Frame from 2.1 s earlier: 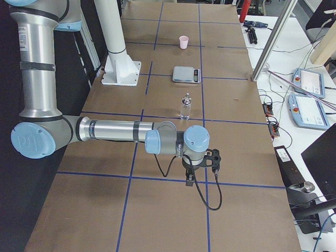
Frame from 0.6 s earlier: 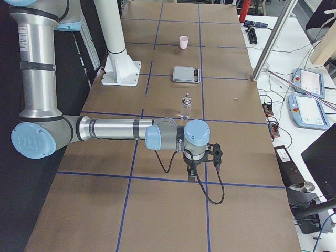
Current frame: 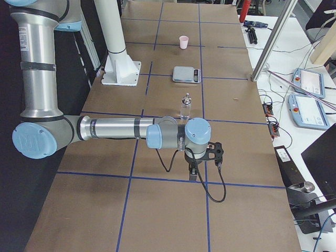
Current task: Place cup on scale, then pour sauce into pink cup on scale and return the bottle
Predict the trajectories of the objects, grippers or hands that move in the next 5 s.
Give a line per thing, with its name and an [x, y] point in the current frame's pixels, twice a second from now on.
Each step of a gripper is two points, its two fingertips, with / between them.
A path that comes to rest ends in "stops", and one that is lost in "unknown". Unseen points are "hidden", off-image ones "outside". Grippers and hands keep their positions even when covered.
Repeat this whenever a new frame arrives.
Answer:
robot's left gripper: outside/[194, 2] [190, 8]/[191, 12] [185, 21]/[187, 25] [185, 28]/[187, 32] [185, 31]/[187, 36] [185, 34]/[186, 38] [184, 35]/[186, 40] [184, 37]/[185, 40] [184, 38]/[185, 40] stops
robot's right gripper: [192, 157]/[192, 176] [193, 154]/[193, 173] [193, 154]/[193, 173] [194, 153]/[194, 172] [193, 154]/[194, 172] [194, 153]/[194, 172] stops

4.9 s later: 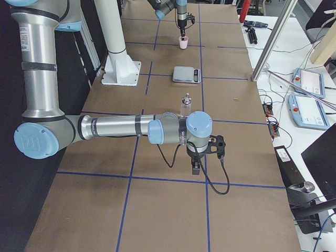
pink plastic cup: [184, 43] [182, 38] [183, 44] [184, 52] [185, 59] [185, 65] stops
robot's left gripper: [184, 40]/[184, 40] [182, 36]/[182, 36] [182, 35]/[183, 36] [184, 44]/[185, 45] [185, 58]/[185, 58] [185, 65]/[185, 65] [184, 65]/[184, 66] [184, 65]/[184, 65] [184, 65]/[184, 65] [182, 61]/[184, 63] [179, 54]/[184, 59]
robot's right gripper: [195, 152]/[195, 170] [195, 150]/[195, 169] [194, 150]/[194, 169] [193, 151]/[193, 169] [194, 148]/[194, 167] [194, 145]/[195, 164] [195, 145]/[195, 163] stops

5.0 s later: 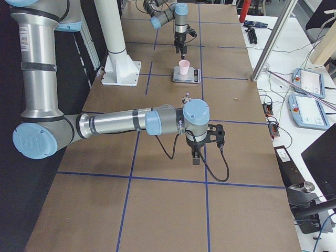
robot's left gripper: [179, 53]/[184, 58] [182, 36]/[185, 40] [191, 19]/[192, 25] outside/[197, 5] outside outside outside stops
robot's right gripper: [195, 142]/[196, 160] [194, 135]/[195, 153] [188, 109]/[187, 126] [181, 86]/[179, 101] [173, 79]/[171, 92] [170, 78]/[169, 92] [166, 85]/[165, 96] [166, 92]/[164, 103] [167, 97]/[167, 109] [168, 100]/[170, 110] [170, 101]/[171, 112]

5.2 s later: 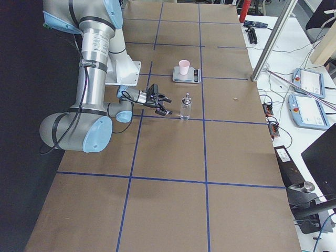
robot's right gripper: [172, 102]/[172, 113] [176, 105]/[177, 115] [180, 103]/[180, 114] [181, 101]/[182, 111] [183, 103]/[183, 113] [184, 103]/[185, 113] [186, 103]/[187, 113] [187, 105]/[188, 115] [188, 105]/[188, 115] stops

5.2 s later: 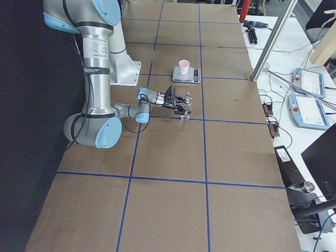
clear glass sauce bottle with metal spout: [186, 108] [189, 102] [191, 97] [194, 91] [197, 85] [198, 77] [199, 68] [197, 67] [195, 68] [195, 72] [194, 74]
robot's right gripper: [191, 105]/[191, 112] [193, 102]/[194, 109] [194, 96]/[197, 102] [198, 90]/[202, 93] [200, 84]/[204, 87] [202, 78]/[206, 78] [202, 70]/[206, 67] [199, 68]/[202, 64] [198, 70]/[201, 67] [198, 75]/[201, 71] [197, 77]/[199, 73]

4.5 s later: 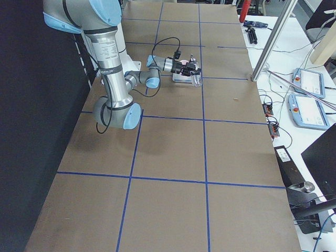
robot's right gripper: [198, 75]/[201, 71] [197, 77]/[199, 73] [197, 77]/[198, 72] [196, 75]/[197, 69] [196, 75]/[197, 67] [196, 74]/[197, 67] [196, 74]/[196, 66] stops

